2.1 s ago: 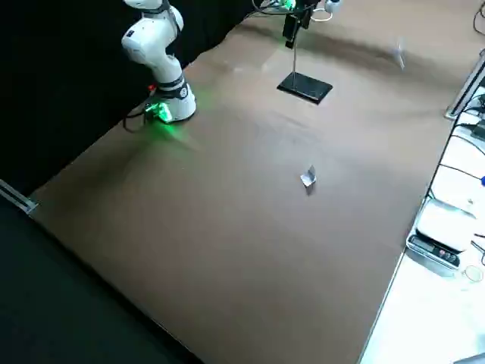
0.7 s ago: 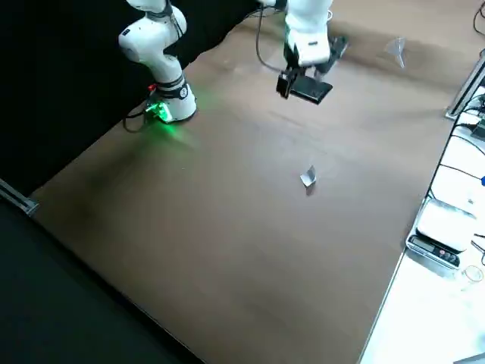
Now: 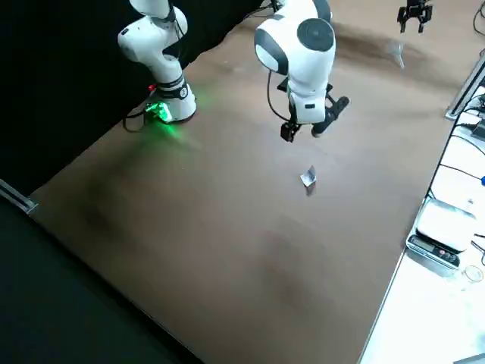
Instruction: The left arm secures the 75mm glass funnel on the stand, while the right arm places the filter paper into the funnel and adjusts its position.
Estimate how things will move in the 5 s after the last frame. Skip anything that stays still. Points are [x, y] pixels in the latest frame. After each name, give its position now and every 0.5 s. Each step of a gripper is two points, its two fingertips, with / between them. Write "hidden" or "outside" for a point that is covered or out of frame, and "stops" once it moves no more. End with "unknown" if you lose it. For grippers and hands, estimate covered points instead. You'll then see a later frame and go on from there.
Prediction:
clear glass funnel: [396, 50] [396, 50] [403, 48] [409, 45] [415, 42] [410, 34] [405, 27] [401, 20] [400, 18] stops
folded white filter paper: [308, 177] [308, 177] [308, 177] [308, 177] [309, 175] [312, 164] [316, 152] [319, 134] [321, 92] [323, 53] [319, 46]
left black two-finger gripper: [317, 136]/[332, 121] [310, 155]/[329, 148] [309, 164]/[326, 160] [307, 172]/[324, 170] [307, 177]/[321, 177] [312, 166]/[322, 166] [317, 154]/[323, 154] [321, 136]/[325, 136] [325, 93]/[329, 93] [329, 53]/[332, 52] [325, 46]/[329, 45]
right black two-finger gripper: [402, 33]/[421, 33] [398, 39]/[416, 40] [405, 38]/[418, 38] [412, 36]/[420, 35] [418, 33]/[421, 32] [413, 25]/[417, 25] [409, 18]/[412, 18] [405, 11]/[408, 12] [404, 10]/[407, 10] stops

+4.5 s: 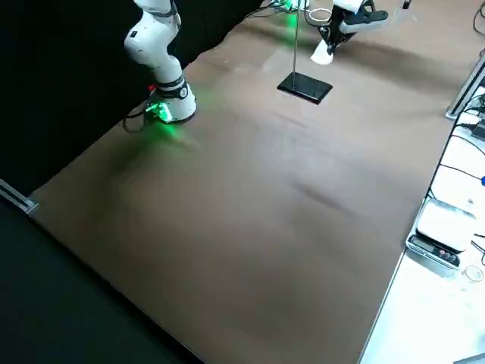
clear glass funnel: [399, 17] [397, 17] [396, 18] hidden hidden hidden hidden hidden hidden hidden [336, 3]
folded white filter paper: [323, 53] [320, 46] [316, 40] [316, 37] [316, 36] [317, 34] [316, 32] [314, 31] [313, 29] stops
left black two-finger gripper: [329, 53]/[332, 52] [326, 46]/[329, 45] [323, 39]/[326, 38] [322, 37]/[325, 36] [323, 35]/[326, 34] [323, 33]/[326, 33] [322, 32]/[325, 31] [320, 31]/[323, 30] [319, 29]/[322, 28] [318, 27]/[321, 26] [318, 25]/[321, 24]

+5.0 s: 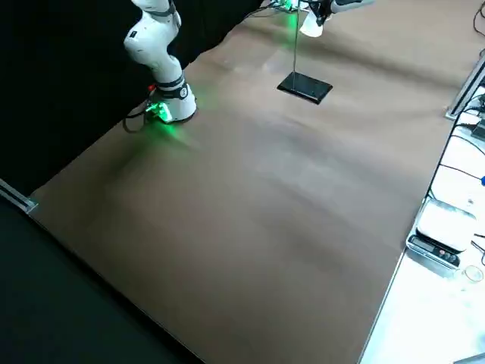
clear glass funnel: [336, 3] [331, 6] [327, 10] [324, 13] [322, 15] stops
folded white filter paper: [311, 26] [313, 19] [314, 11] [317, 9] [318, 5] [317, 8] [317, 11] stops
left black two-finger gripper: [318, 25]/[321, 24] [319, 18]/[322, 17] [321, 11]/[324, 10] [323, 7]/[326, 6] [324, 3]/[327, 2] [324, 5]/[327, 4] [323, 8]/[329, 7] [322, 11]/[332, 10] [328, 24]/[339, 21] [329, 34]/[341, 30] [313, 34]/[328, 30]

